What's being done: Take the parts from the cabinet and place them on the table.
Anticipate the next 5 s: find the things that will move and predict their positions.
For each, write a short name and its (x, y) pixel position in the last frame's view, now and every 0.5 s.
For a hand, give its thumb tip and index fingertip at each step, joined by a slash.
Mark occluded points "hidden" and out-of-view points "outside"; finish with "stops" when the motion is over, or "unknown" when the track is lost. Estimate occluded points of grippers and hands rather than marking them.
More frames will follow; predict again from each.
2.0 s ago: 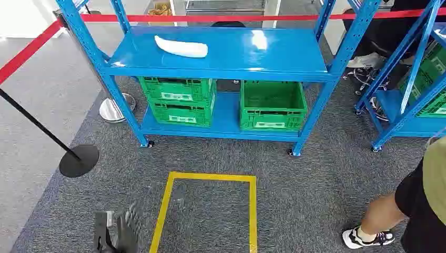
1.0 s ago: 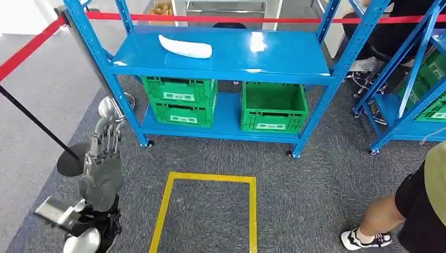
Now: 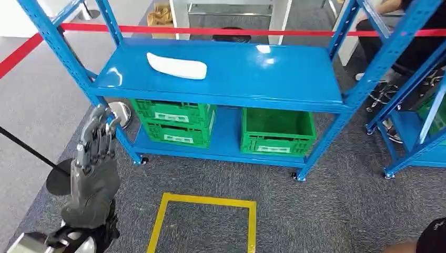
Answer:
white plastic mirror cover: (177, 66) (176, 89) (187, 112) (194, 124) stops
left robot hand: (66, 212)/(102, 106) (61, 212)/(102, 105) (68, 215)/(108, 111) (136, 218)/(113, 133) (153, 192)/(136, 142) (153, 168)/(150, 129) (150, 151)/(149, 113) (152, 143)/(151, 104) (156, 144)/(158, 104) (165, 144)/(169, 105) (175, 147)/(180, 110)

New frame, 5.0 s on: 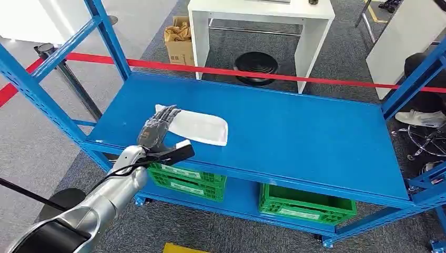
white plastic mirror cover: (193, 125) (193, 125) (193, 125) (193, 125) (193, 125) (193, 125) (192, 124) (188, 120) (184, 116) (181, 112) (179, 81)
left robot hand: (175, 147)/(180, 110) (177, 145)/(185, 111) (175, 145)/(181, 112) (172, 143)/(179, 112) (171, 142)/(180, 113) (173, 141)/(183, 113) (173, 138)/(182, 115) (172, 136)/(178, 121) (170, 133)/(173, 124) (166, 127)/(167, 117) (167, 113)/(161, 105)

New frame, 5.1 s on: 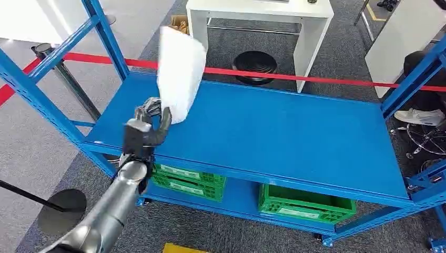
white plastic mirror cover: (179, 75) (102, 114) (93, 149) (114, 141) (154, 141) (174, 160) (181, 173) (192, 173) (213, 172) (232, 172) (239, 180)
left robot hand: (167, 110)/(160, 103) (124, 176)/(114, 154) (122, 208)/(113, 183) (139, 205)/(132, 177) (158, 205)/(154, 177) (169, 216)/(166, 186) (172, 222)/(170, 191) (175, 219)/(173, 188) (184, 213)/(185, 183) (193, 208)/(196, 179) (196, 211)/(200, 183)

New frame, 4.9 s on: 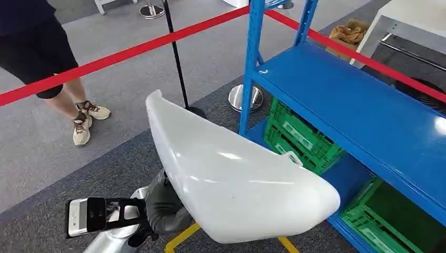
white plastic mirror cover: (236, 176) (254, 196) (288, 203) (308, 213) (307, 225) (299, 229) (292, 234) (295, 235) (298, 228) stops
left robot hand: (195, 210)/(199, 182) (200, 217)/(206, 190) (217, 218)/(224, 190) (231, 223)/(237, 193) (231, 231)/(239, 200) (227, 235)/(234, 202) (222, 237)/(232, 205) (225, 237)/(235, 207) (225, 233)/(235, 205) stops

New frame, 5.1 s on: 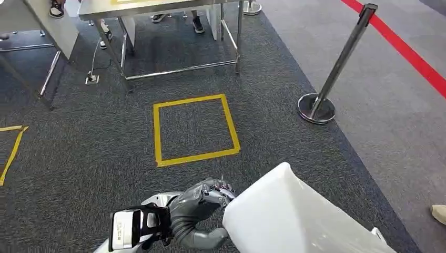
white plastic mirror cover: (300, 227) (308, 233) (319, 241) (325, 245) (329, 248) (331, 246) (332, 244) (333, 243) stops
left robot hand: (227, 233)/(237, 204) (232, 236)/(243, 208) (238, 240)/(250, 212) (243, 243)/(254, 215) (245, 245)/(256, 218) (247, 244)/(257, 217) (248, 241)/(258, 214) (249, 239)/(259, 212) stops

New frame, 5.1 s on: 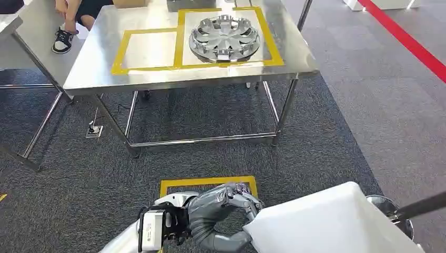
white plastic mirror cover: (332, 240) (328, 238) (327, 238) (321, 235) (304, 233) (292, 225) (268, 176) (245, 126) (171, 111) (118, 123) (107, 132)
left robot hand: (249, 236)/(259, 212) (247, 235)/(257, 210) (247, 234)/(257, 210) (242, 231)/(252, 207) (230, 229)/(239, 204) (225, 223)/(234, 199) (219, 184)/(225, 166) (213, 145)/(217, 133) (157, 130)/(158, 120) (112, 144)/(111, 134) (106, 157)/(105, 145)

